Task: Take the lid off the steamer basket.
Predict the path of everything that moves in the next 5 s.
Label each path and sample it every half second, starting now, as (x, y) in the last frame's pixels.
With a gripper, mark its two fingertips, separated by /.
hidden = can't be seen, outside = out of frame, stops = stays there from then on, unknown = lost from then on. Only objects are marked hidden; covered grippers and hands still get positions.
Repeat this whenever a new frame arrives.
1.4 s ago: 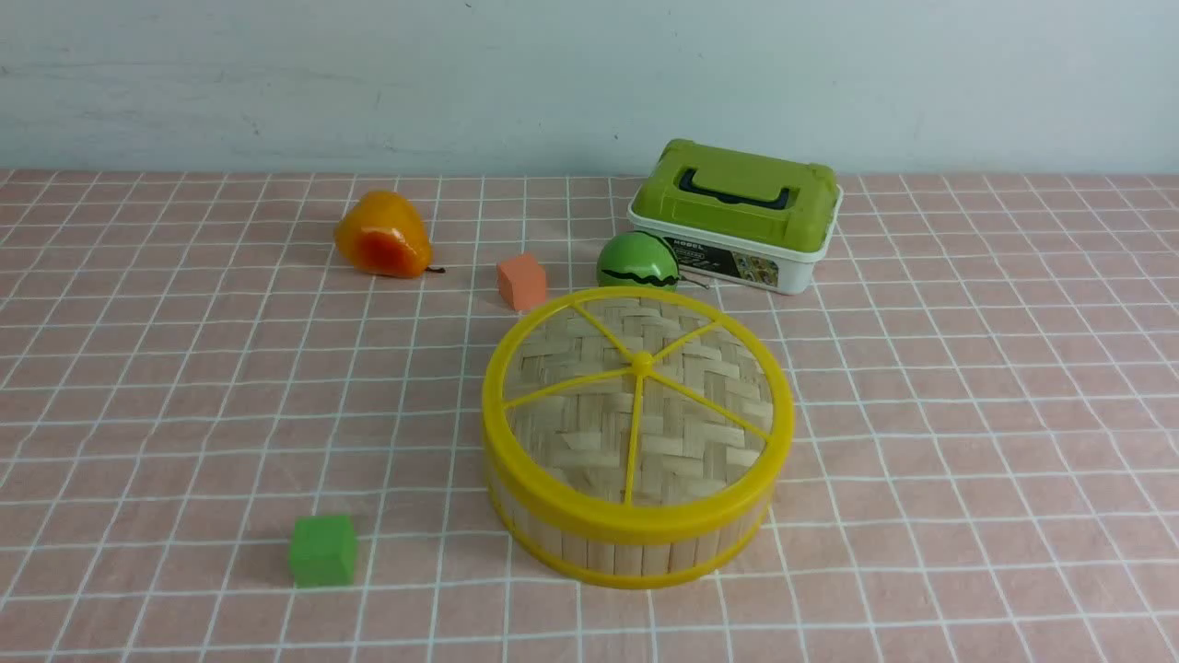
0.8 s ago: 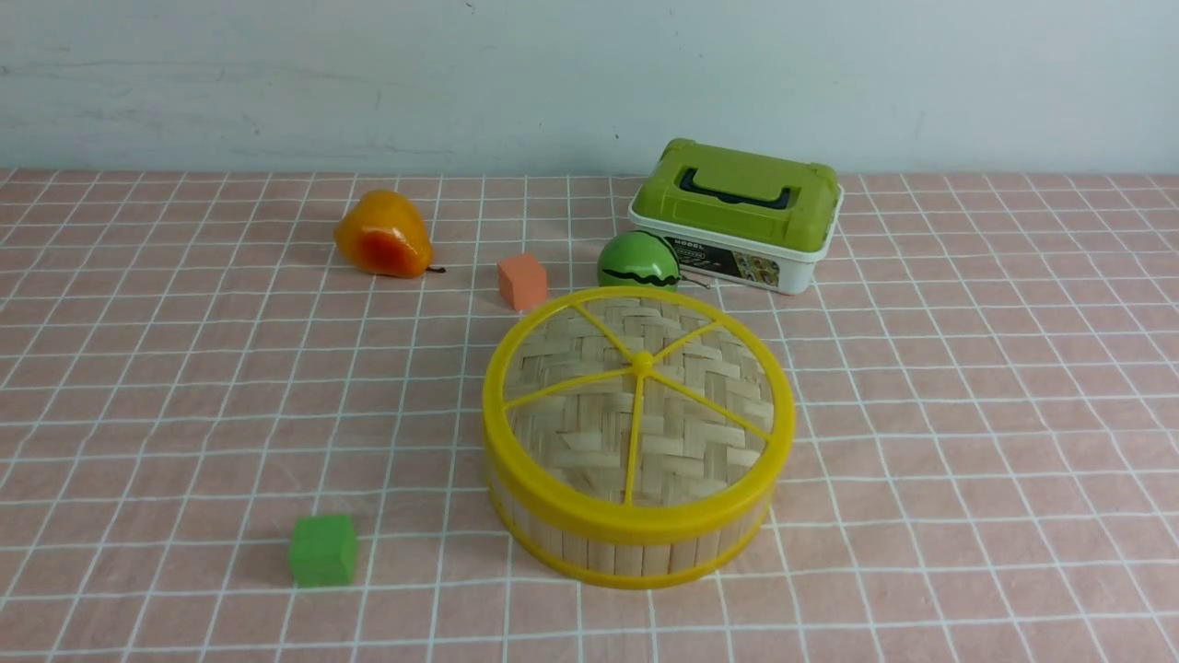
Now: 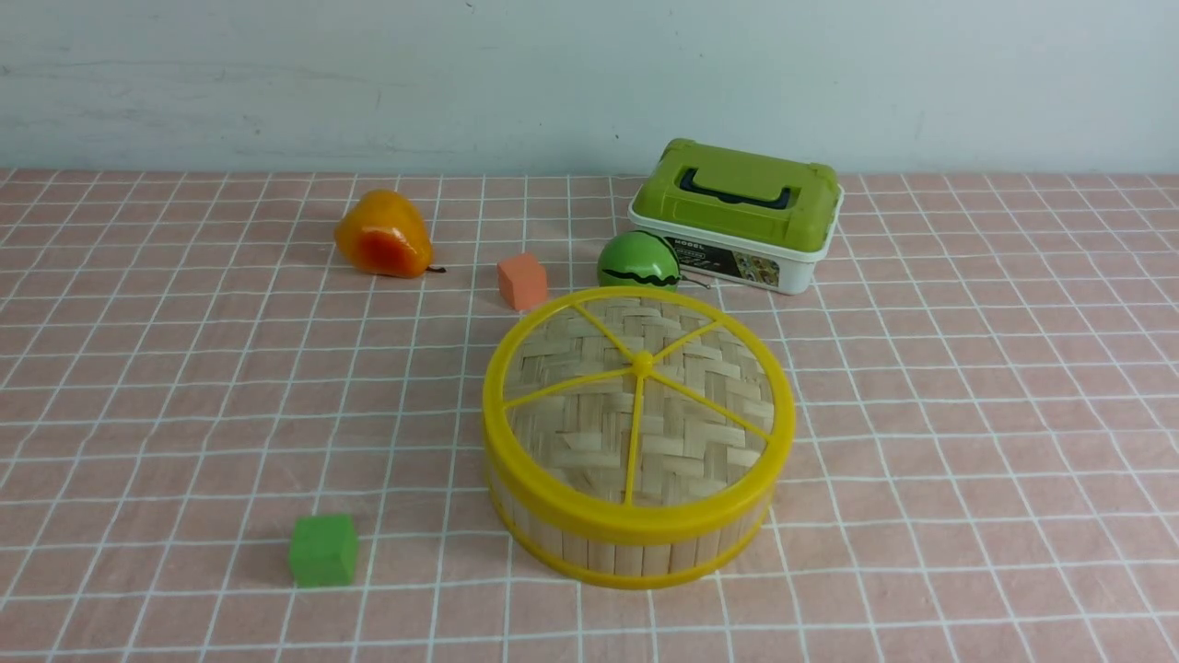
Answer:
woven steamer lid with yellow rim: (639, 407) (639, 407) (639, 407) (639, 407) (639, 407) (640, 407) (663, 390) (967, 301) (998, 451) (977, 476) (969, 486)
robot's right gripper: outside outside outside (1015, 367)/(1018, 365) (646, 313)/(681, 292) (612, 357)/(660, 333) (656, 348)/(667, 342) (1032, 302)/(1047, 296) (992, 410)/(1007, 407) (958, 375)/(1013, 366) outside

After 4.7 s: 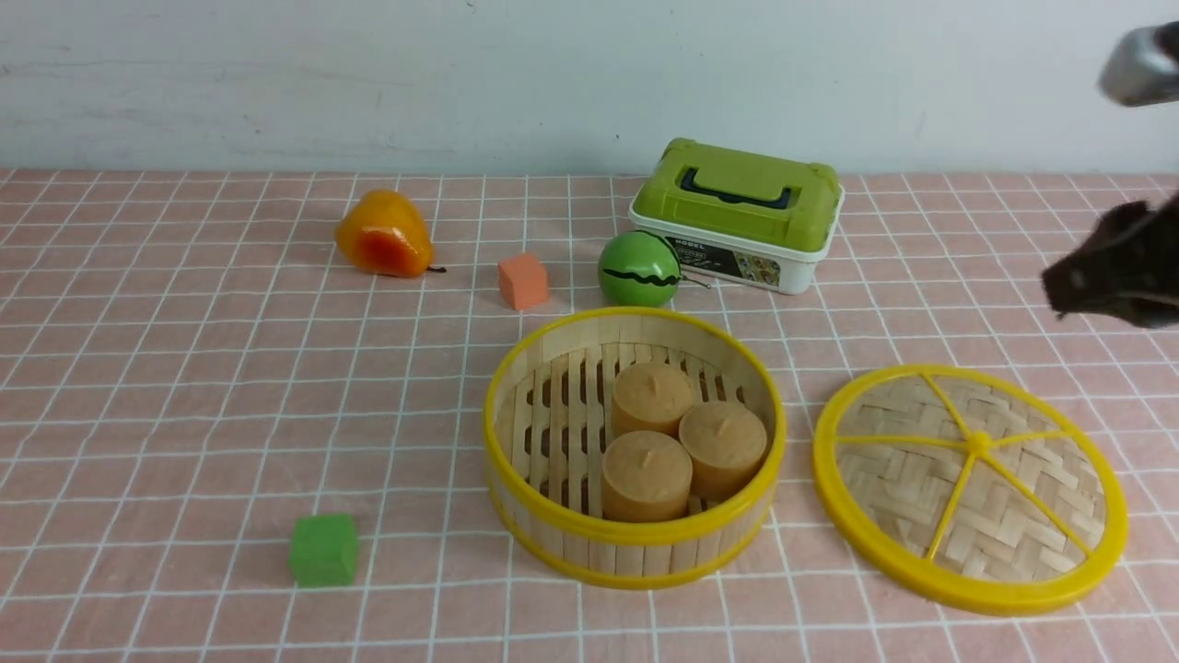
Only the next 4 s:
robot's right gripper: (1039, 285)/(1088, 275) outside outside outside outside outside stops

